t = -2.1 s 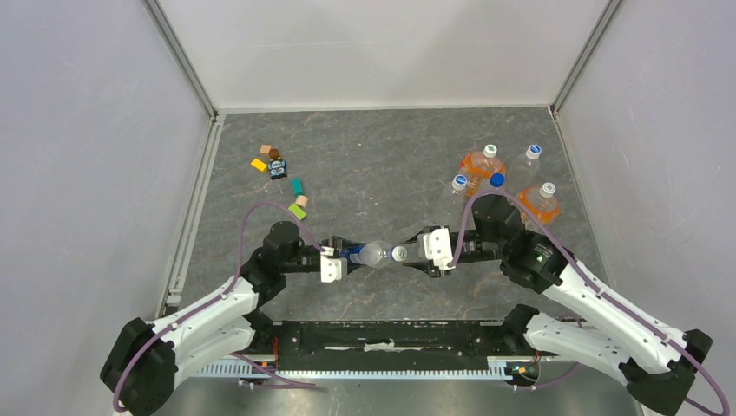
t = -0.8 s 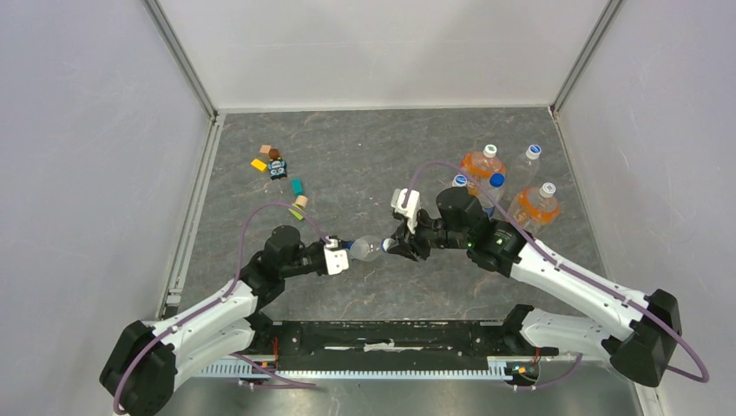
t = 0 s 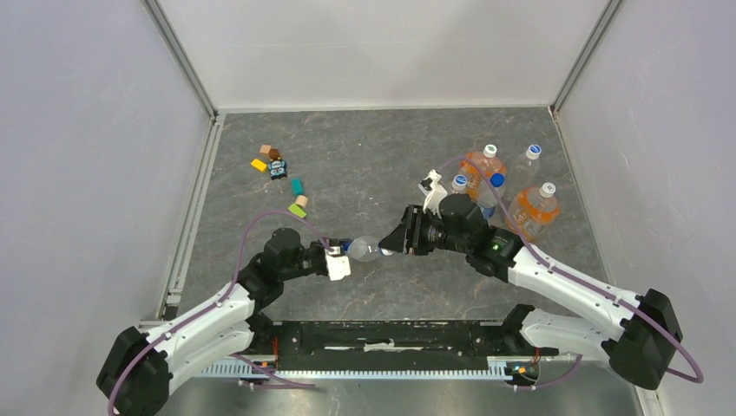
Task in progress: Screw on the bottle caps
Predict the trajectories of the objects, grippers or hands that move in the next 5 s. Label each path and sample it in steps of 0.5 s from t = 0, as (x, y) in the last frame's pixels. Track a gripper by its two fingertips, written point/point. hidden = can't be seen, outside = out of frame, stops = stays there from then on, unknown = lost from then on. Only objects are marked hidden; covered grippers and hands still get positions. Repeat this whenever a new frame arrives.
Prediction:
robot's right gripper: (380, 244)/(391, 243) (389, 236)/(406, 211) (407, 262)/(411, 220) (404, 266)/(399, 237) (399, 260)/(394, 244) (396, 259)/(393, 245) (393, 255)/(391, 244) (388, 253)/(392, 244) (385, 249)/(392, 246) (388, 245)/(402, 218) (406, 262)/(402, 235)

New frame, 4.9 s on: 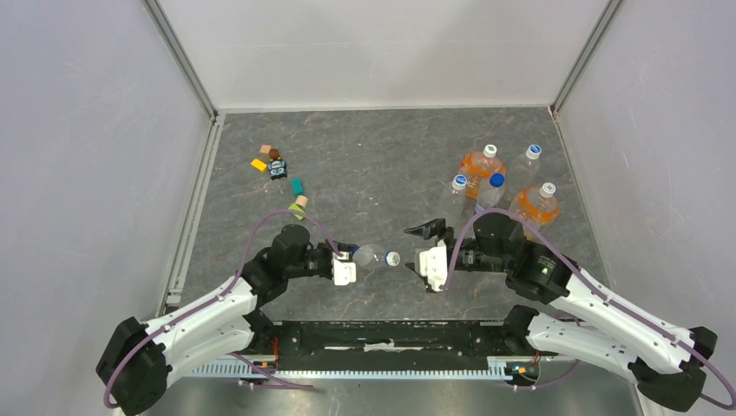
robot's right gripper: (405, 263)/(403, 232) (400, 269)/(395, 247) (397, 269)/(391, 253) (395, 268)/(391, 257) (391, 267)/(391, 255) (384, 260)/(392, 256) (382, 244)/(396, 241) (386, 257)/(398, 217) (404, 273)/(397, 241) (396, 274)/(389, 256) (393, 270)/(388, 258)

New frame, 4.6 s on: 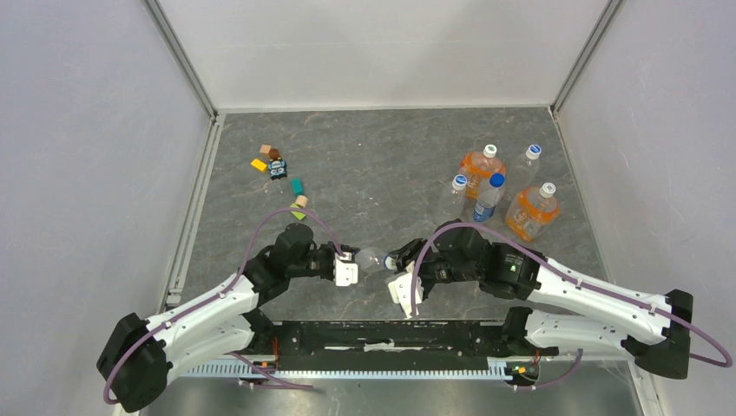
robot's right gripper: (394, 272)/(388, 256) (393, 271)/(388, 259) (390, 269)/(388, 259) (386, 260)/(391, 252) (387, 253)/(394, 252) (380, 246)/(395, 227) (399, 272)/(397, 236) (400, 279)/(392, 251) (397, 275)/(391, 258) (393, 271)/(390, 260) (390, 270)/(392, 259)

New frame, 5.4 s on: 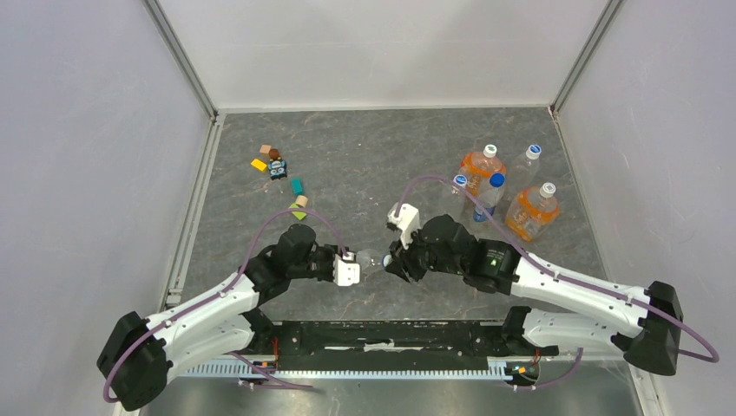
robot's right gripper: (387, 265)/(393, 256) (387, 256)/(394, 256) (384, 241)/(406, 223) (399, 267)/(402, 228) (397, 280)/(390, 253) (394, 271)/(390, 258) (391, 270)/(390, 259) (385, 264)/(391, 257) (383, 257)/(389, 256) (384, 253)/(397, 227) (399, 270)/(395, 239)

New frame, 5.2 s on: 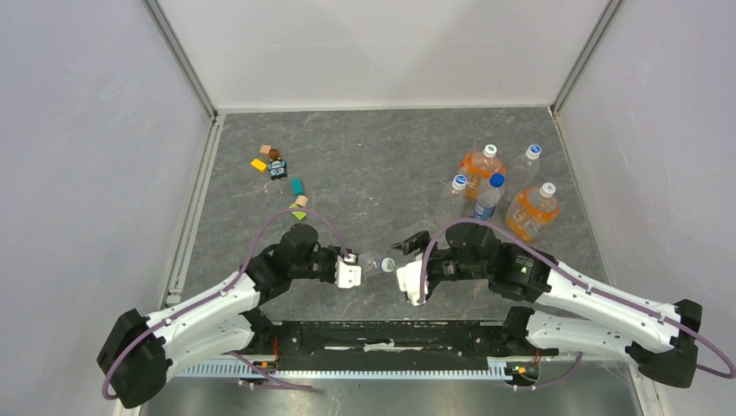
clear bottle with blue label: (363, 263) (363, 263) (363, 263) (362, 262) (362, 259) (364, 259) (369, 246) (371, 239) (370, 238) (375, 237) (393, 238)
white bottle cap: (388, 264) (387, 265) (386, 265) hidden (386, 257) (389, 258) (389, 235) (385, 221) (382, 219) (388, 217) (407, 215)
robot's left gripper: (358, 256)/(358, 269) (358, 256)/(358, 268) (358, 256)/(357, 269) (354, 258)/(354, 270) (356, 252)/(356, 264) (360, 252)/(360, 265) (368, 242)/(371, 256) (371, 239)/(375, 253) (370, 237)/(375, 251) (370, 237)/(375, 253) (362, 222)/(375, 257)
robot's right gripper: (397, 277)/(391, 247) (392, 277)/(386, 257) (390, 269)/(387, 259) (386, 266)/(387, 255) (385, 253)/(389, 245) (377, 239)/(397, 210) (397, 223)/(422, 200) (377, 236)/(396, 209) (370, 225)/(386, 205) (374, 217)/(380, 210) (396, 214)/(403, 207)

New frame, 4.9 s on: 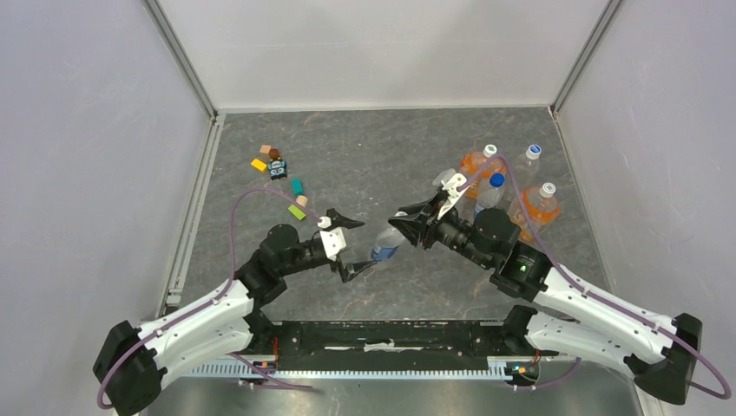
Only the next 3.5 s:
clear bottle with blue label: (388, 239) (443, 225) (462, 224) stops
white bottle cap: (401, 216) (451, 203) (471, 203) stops
robot's left gripper: (365, 224)/(376, 259) (334, 225)/(355, 253) (308, 226)/(336, 246) (308, 228)/(336, 247) (308, 228)/(336, 247) (307, 229)/(335, 247) (280, 220)/(311, 232) (262, 227)/(293, 233)
robot's right gripper: (392, 215)/(398, 208) (443, 199)/(453, 194) (465, 196)/(475, 193) (465, 198)/(475, 195) (461, 201)/(477, 196) (460, 198)/(496, 186) (509, 206)/(552, 198) (520, 215)/(564, 215)

